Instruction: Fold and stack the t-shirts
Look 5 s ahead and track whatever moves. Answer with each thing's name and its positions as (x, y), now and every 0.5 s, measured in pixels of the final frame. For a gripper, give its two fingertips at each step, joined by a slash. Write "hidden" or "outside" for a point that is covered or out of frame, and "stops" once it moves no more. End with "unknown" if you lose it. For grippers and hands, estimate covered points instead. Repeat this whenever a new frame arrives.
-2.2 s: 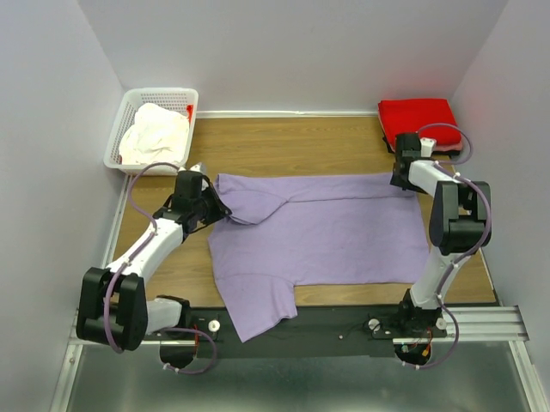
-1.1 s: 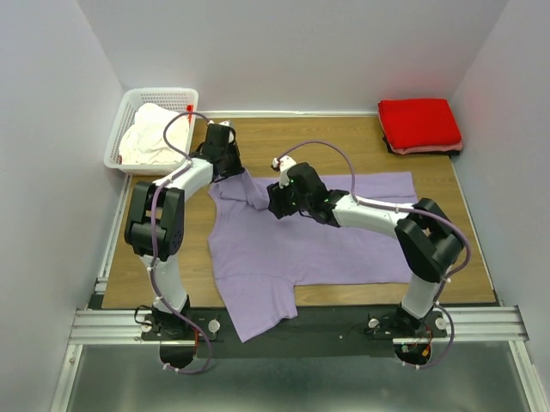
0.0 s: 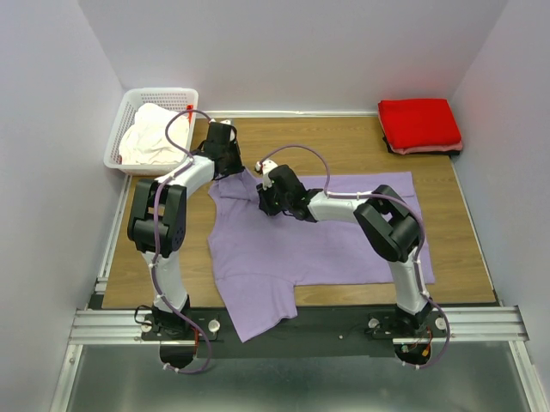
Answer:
robot's left gripper: (242, 169)/(242, 169) (241, 171)/(241, 171) (235, 172)/(235, 172) (232, 208)/(232, 208) (234, 226)/(234, 226) (236, 226)/(236, 226) (235, 235)/(238, 234) (222, 194)/(228, 192) (223, 190)/(225, 189) (217, 184)/(218, 183) (216, 180)/(217, 180)
robot's right gripper: (259, 207)/(262, 206) (261, 205)/(261, 205) (268, 202)/(268, 202) (279, 210)/(279, 210) (281, 213)/(281, 213) (283, 215)/(283, 215) (284, 221)/(290, 212) (363, 163)/(378, 164) (403, 178)/(411, 184) (418, 183)/(424, 190) (399, 177)/(405, 182)

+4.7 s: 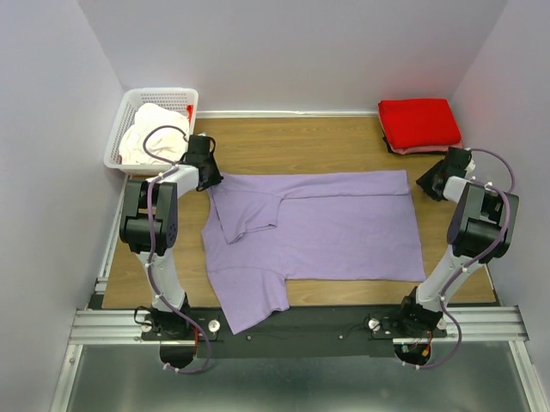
purple t-shirt: (304, 235) (304, 235) (307, 228) (310, 222) stops
robot's left gripper: (216, 181)/(217, 181) (216, 180)/(217, 180) (217, 175)/(218, 175) (216, 165)/(222, 163) (219, 166)/(231, 164) (208, 233)/(222, 229) (210, 250)/(222, 247) (219, 249)/(219, 249) (219, 247)/(219, 247) (221, 240)/(221, 240) (220, 239)/(220, 239)
robot's right gripper: (418, 183)/(425, 190) (390, 174)/(395, 179) (397, 172)/(401, 176) (401, 168)/(406, 173) (385, 167)/(399, 175) (382, 211)/(401, 221) (383, 209)/(403, 219) (383, 210)/(403, 220) (386, 216)/(406, 227) (405, 235)/(422, 253) (410, 253)/(422, 268)

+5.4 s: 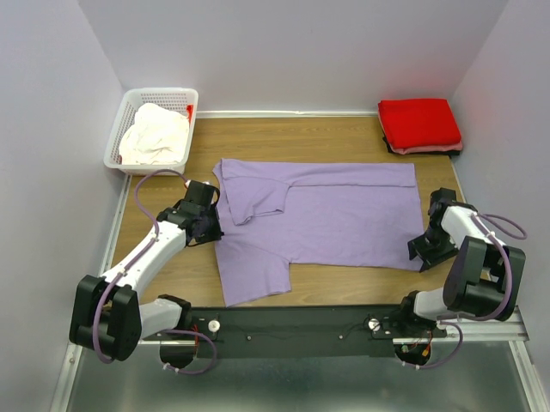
purple t-shirt: (309, 221) (309, 221) (310, 221) (310, 221) (310, 221) (310, 221) (310, 220) (310, 218) (310, 210) (311, 203) (309, 198)
robot's left gripper: (220, 237)/(220, 237) (220, 236)/(220, 236) (221, 237)/(221, 237) (221, 237)/(221, 237) (222, 234)/(222, 234) (222, 235)/(222, 235) (222, 233)/(222, 233) (222, 229)/(222, 229) (219, 228)/(219, 228) (218, 211)/(218, 211) (215, 206)/(215, 206)
robot's right gripper: (413, 260)/(422, 272) (413, 261)/(418, 269) (414, 262)/(414, 262) (414, 255)/(422, 267) (415, 259)/(423, 273) (414, 261)/(419, 271) (414, 261)/(415, 264) (415, 259)/(415, 259) (425, 232)/(425, 232) (423, 210)/(423, 210) (411, 200)/(411, 200)

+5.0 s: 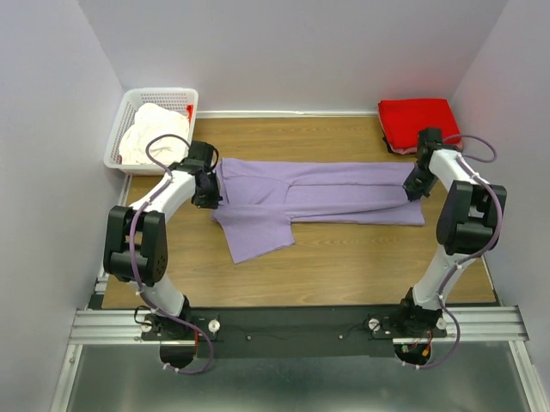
robot's left gripper: (216, 206)/(216, 206) (213, 196)/(213, 196) (207, 196)/(211, 195) (212, 197)/(228, 195) (238, 237)/(252, 236) (251, 237)/(251, 237) (255, 186)/(255, 186) (252, 166)/(252, 166) (252, 161)/(252, 161) (248, 159)/(248, 159) (244, 156)/(247, 156)
robot's right gripper: (412, 200)/(412, 200) (411, 200)/(411, 200) (405, 193)/(412, 196) (388, 176)/(406, 184) (379, 199)/(399, 207) (376, 199)/(396, 207) (375, 199)/(395, 207) (373, 200)/(392, 207) (371, 202)/(391, 209) (364, 203)/(374, 206) (365, 194)/(380, 199)

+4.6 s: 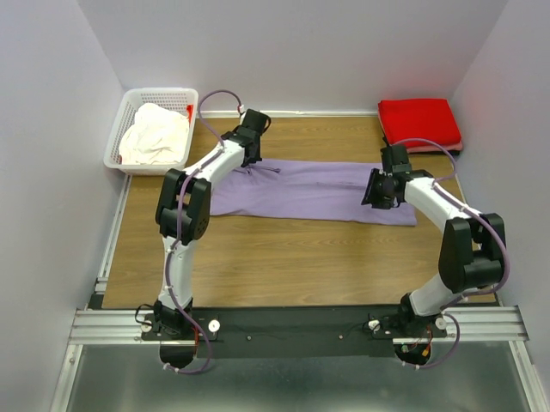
purple t-shirt: (310, 190) (310, 190) (310, 190) (311, 194) (314, 204) (316, 211) stops
robot's left gripper: (247, 159)/(247, 159) (242, 154)/(248, 154) (224, 168)/(234, 166) (214, 204)/(221, 202) (215, 233)/(222, 230) (222, 204)/(231, 201) (231, 205)/(243, 202) (235, 204)/(246, 201) (237, 201)/(248, 198) (240, 200)/(250, 197) (240, 206)/(250, 202)
robot's right gripper: (363, 203)/(372, 206) (367, 194)/(383, 199) (392, 201)/(406, 211) (398, 208)/(409, 220) (412, 222)/(421, 236) (345, 177)/(358, 183) (287, 186)/(296, 187) (281, 189)/(288, 191) (280, 189)/(283, 190) stops

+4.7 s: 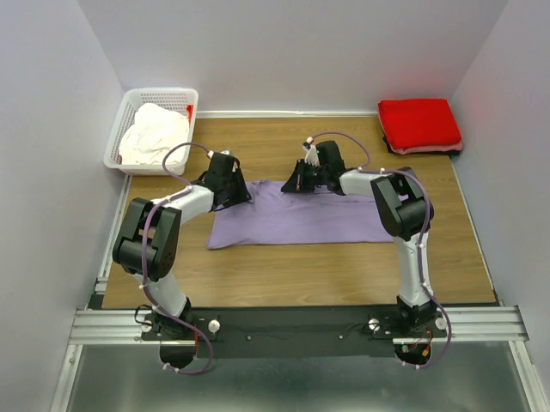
robot's left gripper: (241, 200)/(250, 197) (242, 203)/(251, 198) (248, 202)/(255, 196) (247, 202)/(254, 196) (247, 200)/(252, 195) (249, 194)/(249, 194) (243, 194)/(243, 194) (234, 180)/(234, 180) (228, 176)/(228, 176) (227, 182)/(227, 182) (226, 188)/(226, 188)
robot's right gripper: (281, 191)/(281, 191) (281, 191)/(281, 191) (281, 191)/(281, 191) (281, 191)/(281, 191) (281, 191)/(281, 191) (281, 191)/(281, 191) (281, 191)/(281, 191) (283, 188)/(283, 188) (285, 177)/(285, 177) (286, 176)/(286, 176) (288, 189)/(288, 189)

